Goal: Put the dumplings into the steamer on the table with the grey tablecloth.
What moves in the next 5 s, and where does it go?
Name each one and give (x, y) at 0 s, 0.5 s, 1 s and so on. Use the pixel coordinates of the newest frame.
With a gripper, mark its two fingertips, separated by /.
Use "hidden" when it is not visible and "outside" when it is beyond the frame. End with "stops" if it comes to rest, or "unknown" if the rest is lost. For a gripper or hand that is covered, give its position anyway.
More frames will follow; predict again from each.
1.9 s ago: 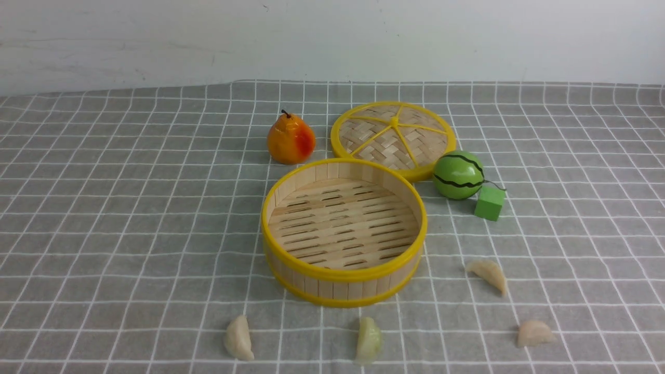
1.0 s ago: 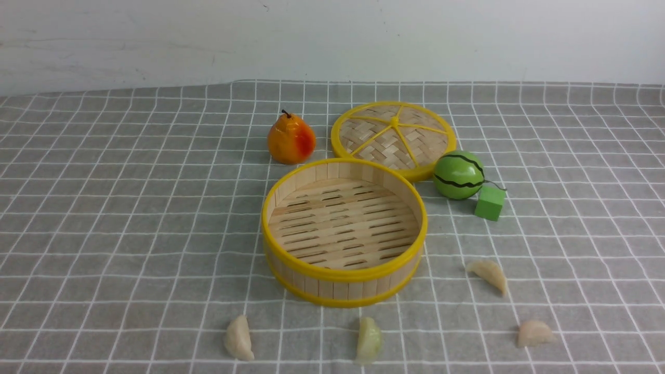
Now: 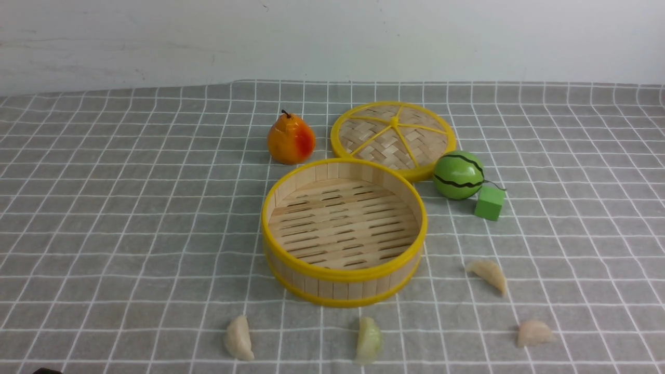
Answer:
white dumpling: (239, 339) (239, 339) (239, 339) (239, 339) (239, 339) (238, 338) (235, 339) (262, 233) (295, 206) (310, 208) (311, 210)
robot's left gripper: outside (47, 347)/(49, 347) (54, 357)/(62, 358) (188, 338)/(245, 340) (220, 349)/(261, 348) (228, 334)/(262, 335) (226, 342)/(265, 344) (250, 248)/(270, 250) (308, 193)/(325, 195) (291, 190)/(333, 195) (238, 13)/(258, 12)
robot's right gripper: outside outside (595, 356)/(596, 356) outside outside outside outside outside (548, 372)/(550, 369) (545, 366)/(548, 362) (471, 339)/(473, 336)

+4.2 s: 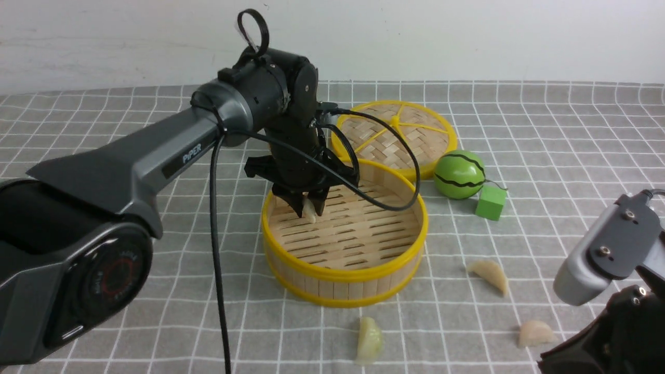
pale green dumpling: (369, 340) (369, 340) (369, 340) (369, 340) (369, 340) (365, 345) (382, 221) (365, 215) (355, 211) stops
robot's left gripper: (308, 207)/(325, 209) (276, 127)/(324, 131) (218, 83)/(218, 83) (327, 323)/(327, 323) (346, 335)/(395, 354) (370, 338)/(390, 346) (382, 214)/(404, 222) (349, 201)/(366, 203) (330, 177)/(363, 178) (241, 7)/(241, 7) (157, 186)/(157, 186)
robot's right gripper: (548, 372)/(550, 369) (536, 338)/(539, 334) (466, 317)/(467, 315) (606, 253)/(607, 251) (633, 289)/(635, 287) (633, 291)/(636, 287) (625, 278)/(629, 273) (613, 262)/(618, 257) (603, 237)/(609, 232) (526, 244)/(529, 243) (467, 277)/(501, 256)

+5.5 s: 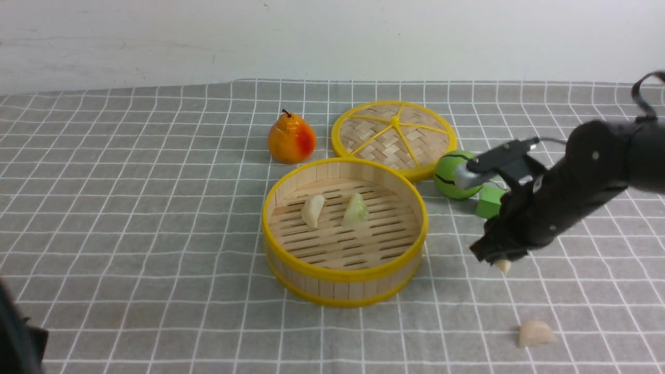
cream dumpling: (497, 258) (351, 222) (334, 234) (323, 241) stops
pinkish dumpling: (535, 333) (535, 333) (535, 333) (535, 333) (535, 333) (537, 334) (500, 276) (451, 244) (400, 240) (370, 238) (370, 238)
robot's left gripper: (43, 340)/(44, 340) (8, 358)/(9, 359) (7, 368)/(7, 368) (2, 358)/(3, 358) (3, 345)/(6, 346) (4, 342)/(7, 343) (4, 342)/(7, 343) (4, 339)/(8, 340) outside (67, 314)/(72, 315) (74, 330)/(80, 332)
robot's right gripper: (484, 259)/(496, 251) (345, 217)/(357, 207) (320, 247)/(349, 227) (432, 238)/(464, 215) (518, 331)/(551, 314) (510, 340)/(544, 327) (518, 315)/(547, 306) (375, 225)/(399, 212) (349, 238)/(380, 224) (408, 142)/(423, 137) (548, 183)/(548, 183)

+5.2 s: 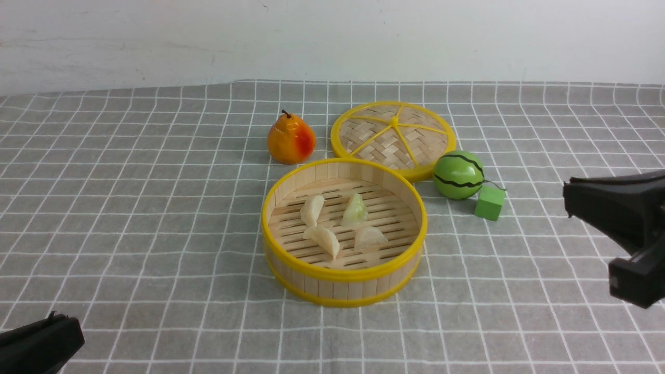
robot's left gripper: (74, 331)/(80, 333) (73, 331)/(82, 334) (72, 331)/(82, 334) (72, 330)/(83, 334) (71, 330)/(84, 335) (71, 330)/(84, 335) (67, 322)/(75, 324) outside outside stops
robot's right gripper: (566, 193)/(567, 193) (570, 205)/(571, 204) outside outside outside outside outside stops

